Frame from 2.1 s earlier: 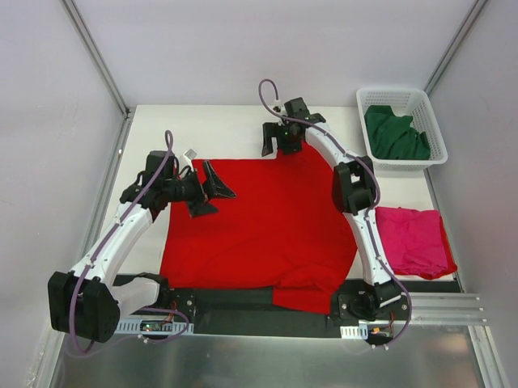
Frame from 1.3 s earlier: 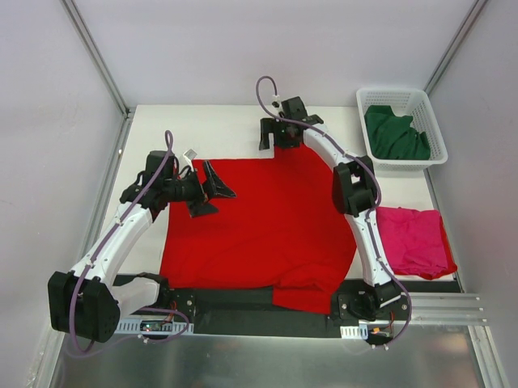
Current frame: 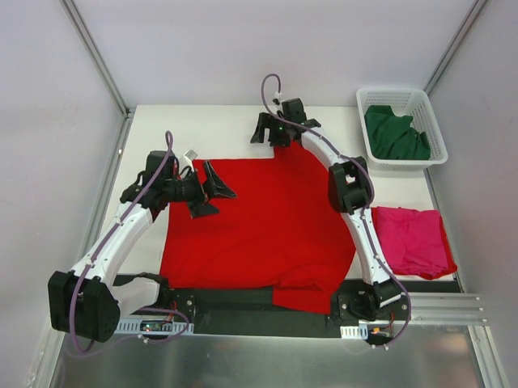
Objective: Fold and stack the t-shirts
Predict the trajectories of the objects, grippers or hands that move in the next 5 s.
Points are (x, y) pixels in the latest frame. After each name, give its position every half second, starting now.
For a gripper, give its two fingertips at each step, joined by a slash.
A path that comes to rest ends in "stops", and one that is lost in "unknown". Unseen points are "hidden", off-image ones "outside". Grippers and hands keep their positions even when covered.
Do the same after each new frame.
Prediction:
red t-shirt: (265, 224) (265, 224) (265, 224) (265, 223) (265, 222) (265, 222) (265, 222) (268, 219) (273, 215) (274, 212) (276, 209)
robot's left gripper: (220, 209)/(236, 194) (220, 210)/(236, 195) (220, 210)/(237, 195) (220, 210)/(236, 194) (220, 210)/(236, 194) (220, 210)/(236, 194) (223, 204)/(239, 188) (222, 203)/(238, 188) (222, 206)/(238, 191) (221, 177)/(239, 164) (205, 178)/(229, 170)
robot's right gripper: (253, 141)/(271, 144) (261, 142)/(281, 143) (260, 144)/(279, 146) (254, 142)/(271, 145) (266, 132)/(285, 135) (280, 152)/(302, 155) (290, 171)/(313, 172) (291, 162)/(312, 164) (307, 142)/(327, 148) (292, 129)/(309, 140) (308, 178)/(329, 187)

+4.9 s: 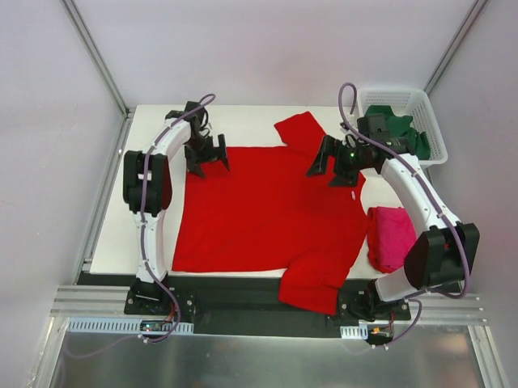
red t-shirt: (276, 209) (270, 207) (263, 205) (256, 204) (256, 204) (256, 204) (256, 201) (259, 192) stops
robot's left gripper: (206, 177)/(229, 170) (195, 172)/(219, 167) (184, 165)/(207, 159) (167, 162)/(189, 152) (202, 173)/(225, 164) (207, 184)/(229, 173) (212, 179)/(230, 164) (217, 166)/(232, 150) (216, 171)/(232, 154) (215, 178)/(233, 162) (206, 201)/(226, 186)
robot's right gripper: (307, 175)/(328, 184) (313, 192)/(336, 199) (315, 202)/(338, 208) (315, 208)/(339, 213) (314, 207)/(339, 211) (300, 185)/(323, 186) (292, 178)/(314, 181) (298, 169)/(320, 175) (301, 171)/(323, 176) (301, 153)/(324, 158) (301, 155)/(323, 160)

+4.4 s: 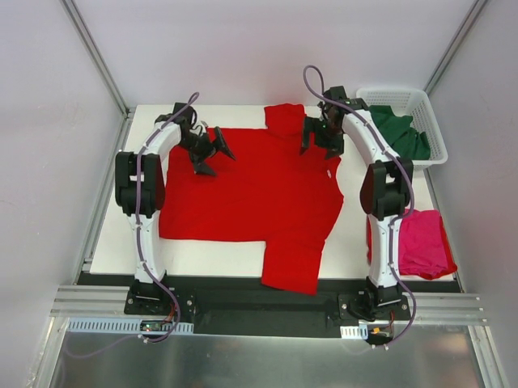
red t-shirt: (259, 191) (257, 192) (257, 192) (257, 192) (260, 190) (264, 188) (268, 184) (270, 183) (269, 182) (266, 179) (259, 177)
robot's left gripper: (217, 175)/(235, 159) (208, 198)/(228, 184) (203, 201)/(224, 188) (197, 183)/(219, 171) (194, 190)/(217, 178) (193, 191)/(217, 179) (194, 185)/(217, 172) (200, 164)/(220, 152) (198, 161)/(217, 147) (195, 155)/(212, 139) (190, 150)/(204, 132)
robot's right gripper: (302, 154)/(325, 159) (300, 157)/(322, 162) (303, 156)/(325, 162) (293, 148)/(313, 154) (282, 149)/(300, 158) (295, 136)/(309, 149) (290, 120)/(298, 137) (289, 117)/(299, 133) (284, 154)/(300, 167) (285, 190)/(303, 199) (291, 229)/(313, 233)

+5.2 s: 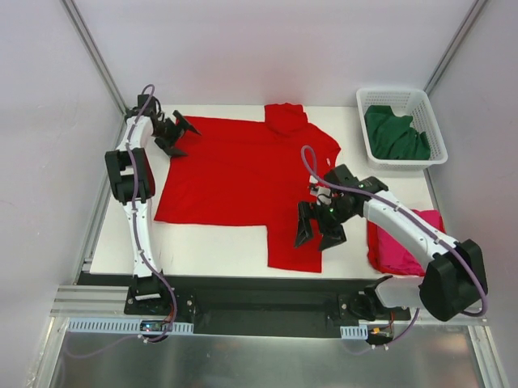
robot's left gripper: (188, 154)/(201, 134) (197, 158)/(210, 137) (193, 184)/(208, 163) (181, 204)/(201, 188) (177, 214)/(199, 199) (177, 219)/(200, 204) stops
robot's right gripper: (295, 246)/(318, 249) (278, 253)/(300, 252) (263, 262)/(284, 259) (263, 260)/(285, 254) (295, 238)/(320, 235) (300, 195)/(324, 196) (310, 195)/(335, 196) (316, 173)/(341, 177) (304, 173)/(327, 179) (303, 168)/(324, 175) (312, 161)/(333, 171)

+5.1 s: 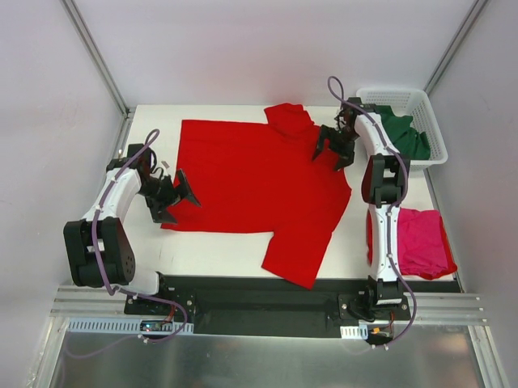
red t-shirt: (264, 183) (266, 183) (266, 183) (266, 183) (266, 183) (269, 181) (272, 179) stops
robot's left gripper: (177, 221)/(200, 205) (177, 221)/(200, 205) (177, 228)/(200, 212) (178, 232)/(200, 217) (178, 232)/(200, 216) (177, 233)/(200, 217) (177, 233)/(200, 218) (177, 231)/(200, 216) (177, 229)/(199, 213) (177, 221)/(199, 205) (176, 216)/(198, 201)
robot's right gripper: (314, 160)/(334, 170) (322, 155)/(343, 164) (315, 155)/(337, 163) (307, 185)/(331, 189) (309, 189)/(332, 192) (308, 178)/(331, 181) (313, 181)/(336, 186) (302, 151)/(324, 159) (301, 154)/(320, 165) (302, 150)/(320, 162) (306, 173)/(327, 183)

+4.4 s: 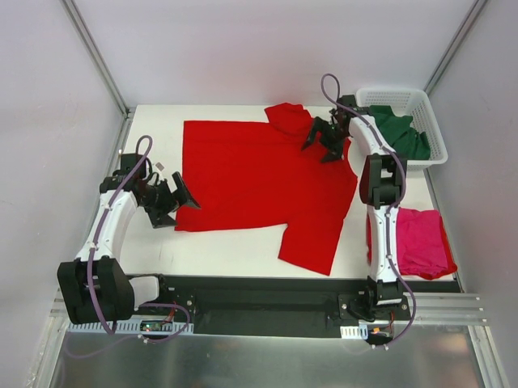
robot's left gripper: (177, 222)/(199, 206) (176, 216)/(198, 201) (175, 221)/(198, 207) (180, 236)/(202, 221) (187, 231)/(207, 216) stops
robot's right gripper: (302, 150)/(321, 161) (303, 158)/(323, 168) (322, 257)/(348, 258) (318, 276)/(342, 286) (313, 269)/(335, 282) (314, 247)/(332, 262) (316, 252)/(328, 268) (323, 260)/(338, 279) (321, 273)/(338, 290) (321, 270)/(336, 281) (321, 268)/(331, 275)

